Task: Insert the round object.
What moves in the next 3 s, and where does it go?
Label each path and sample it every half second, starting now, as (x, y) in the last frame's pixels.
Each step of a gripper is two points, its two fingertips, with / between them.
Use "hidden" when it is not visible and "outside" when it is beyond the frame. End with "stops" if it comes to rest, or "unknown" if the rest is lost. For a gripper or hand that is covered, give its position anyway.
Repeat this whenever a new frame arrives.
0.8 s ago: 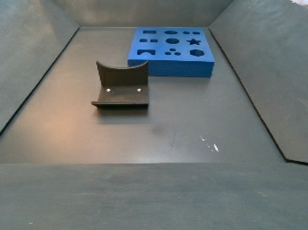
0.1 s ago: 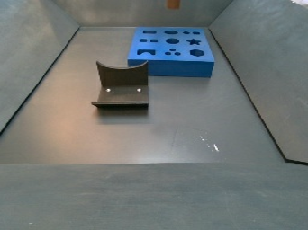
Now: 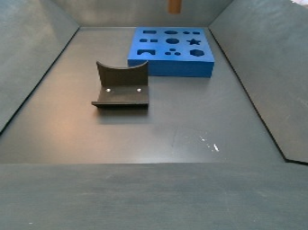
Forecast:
brown round peg: (175, 5) (176, 11) (177, 21) (172, 23) (174, 23) (175, 24) (171, 26)
robot gripper: outside (168, 3)/(186, 4) (169, 16)/(186, 17) (164, 18)/(181, 19) (165, 19)/(183, 20) (166, 20)/(184, 21) (163, 23)/(180, 24)

